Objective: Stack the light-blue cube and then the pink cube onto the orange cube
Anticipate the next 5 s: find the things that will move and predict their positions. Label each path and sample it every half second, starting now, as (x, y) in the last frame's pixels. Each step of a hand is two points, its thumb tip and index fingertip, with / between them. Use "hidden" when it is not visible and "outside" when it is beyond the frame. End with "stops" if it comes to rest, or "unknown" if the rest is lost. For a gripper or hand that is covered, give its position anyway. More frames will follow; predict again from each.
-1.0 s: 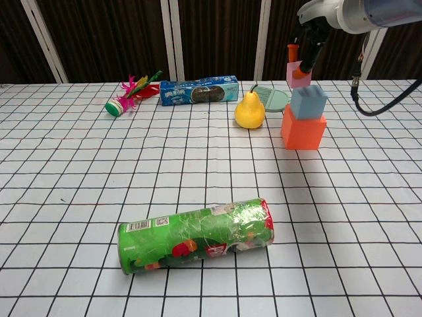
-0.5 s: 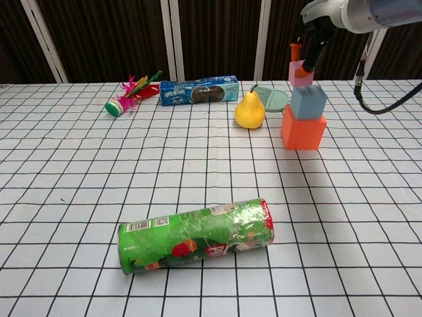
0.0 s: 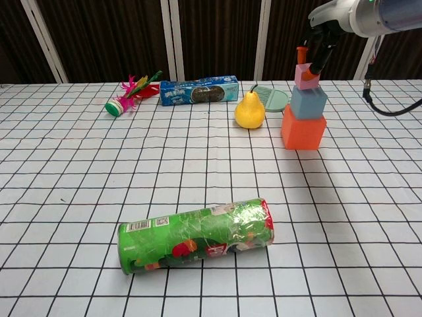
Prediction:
robot hand with orange fingertips: (304, 77)/(301, 66) (308, 79)/(305, 68) (308, 79)/(306, 69) (309, 79)/(306, 69) (307, 79)/(305, 68) (307, 79)/(305, 67) (308, 82)/(305, 68) (310, 82)/(306, 68) (312, 82)/(303, 64) (312, 80)/(297, 53) (312, 80)/(298, 52)

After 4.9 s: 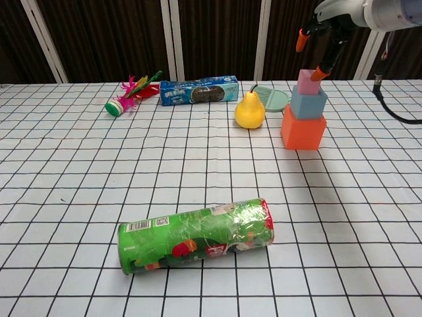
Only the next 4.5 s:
robot hand with orange fingertips: (313, 79)/(299, 51) (309, 83)/(297, 56) (312, 87)/(299, 60) (315, 89)/(303, 63) (317, 89)/(305, 62) (317, 89)/(305, 61) (319, 88)/(307, 61) (321, 88)/(308, 61) (333, 84)/(318, 53) (400, 91)/(376, 37)

